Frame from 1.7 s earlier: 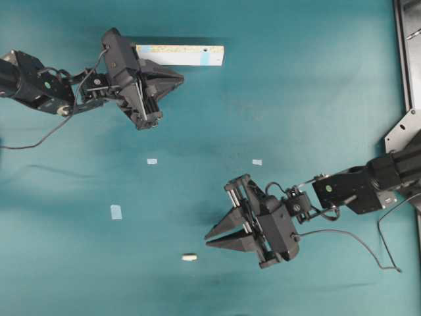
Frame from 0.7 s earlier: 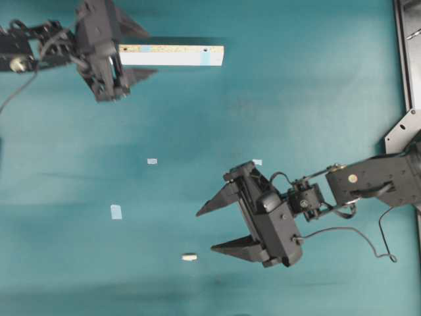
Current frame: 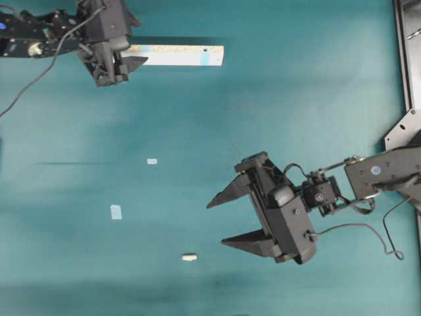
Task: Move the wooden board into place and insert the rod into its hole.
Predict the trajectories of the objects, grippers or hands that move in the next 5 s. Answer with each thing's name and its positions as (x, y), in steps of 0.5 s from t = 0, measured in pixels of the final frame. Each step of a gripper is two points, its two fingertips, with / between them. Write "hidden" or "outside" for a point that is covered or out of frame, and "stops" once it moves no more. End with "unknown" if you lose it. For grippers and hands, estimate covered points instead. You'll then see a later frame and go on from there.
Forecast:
white wooden board with holes: (166, 55) (166, 55) (167, 55) (179, 57) (205, 73) (250, 121) (277, 140) (284, 148) (287, 151) (287, 152) (287, 155)
robot's left gripper: (140, 17)/(150, 61) (149, 26)/(157, 67) (157, 42)/(162, 65) (163, 44)/(165, 57) (187, 72)/(190, 85) (237, 121)/(238, 134) (266, 141)/(267, 154) (266, 147)/(267, 160) (276, 150)/(278, 163) (277, 153)/(278, 165) (277, 154)/(278, 167)
robot's right gripper: (226, 249)/(209, 204) (229, 246)/(211, 200) (237, 241)/(220, 196) (241, 237)/(225, 195) (258, 228)/(242, 183) (269, 219)/(253, 174) (272, 218)/(256, 172) (274, 217)/(258, 172) (277, 216)/(261, 173) (277, 215)/(261, 172) (276, 213)/(261, 170)

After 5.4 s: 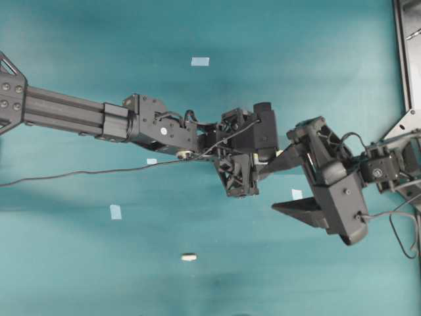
robot's left gripper: (276, 149)/(279, 178) (264, 150)/(267, 178) (231, 146)/(233, 174) (242, 142)/(243, 170) (242, 143)/(243, 171) (238, 143)/(239, 171) stops
robot's right gripper: (277, 212)/(262, 170) (280, 212)/(264, 170) (280, 212)/(265, 169) (258, 215)/(247, 171) (220, 235)/(214, 192) (184, 258)/(184, 217) (181, 274)/(181, 242) (180, 274)/(180, 244) (181, 269)/(183, 248) (181, 269)/(182, 248) (181, 265)/(181, 252)

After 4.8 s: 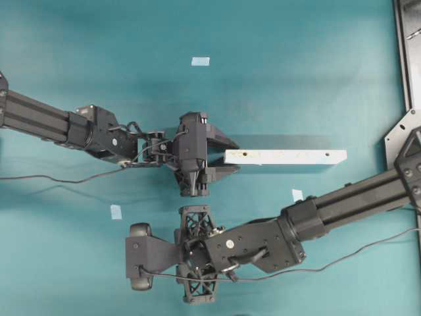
short wooden rod: hidden hidden hidden hidden (200, 196) (241, 163) (249, 152) (245, 150) (244, 149) (241, 150) (240, 153)
robot's left gripper: (238, 145)/(239, 172) (238, 145)/(239, 172) (237, 145)/(238, 172) (237, 145)/(238, 172) (237, 145)/(238, 172) (238, 145)/(238, 172) (239, 146)/(239, 173) (243, 147)/(244, 173) (243, 155)/(244, 167) stops
robot's right gripper: (180, 268)/(182, 250) (181, 265)/(181, 253) (182, 260)/(182, 256) (173, 233)/(173, 229) (184, 205)/(184, 201) (240, 170)/(240, 165) (257, 136)/(256, 132) (247, 150)/(246, 146) (245, 149)/(244, 145) (244, 150)/(243, 146) (240, 153)/(240, 149)

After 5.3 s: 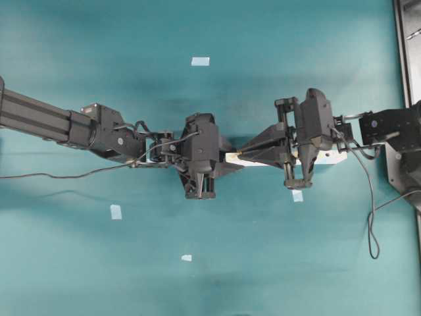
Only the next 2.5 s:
robot's right gripper: (243, 154)/(243, 150) (244, 155)/(244, 151) (251, 156)/(251, 153) (248, 161)/(248, 157) (249, 164)/(249, 160) (257, 167)/(258, 150)

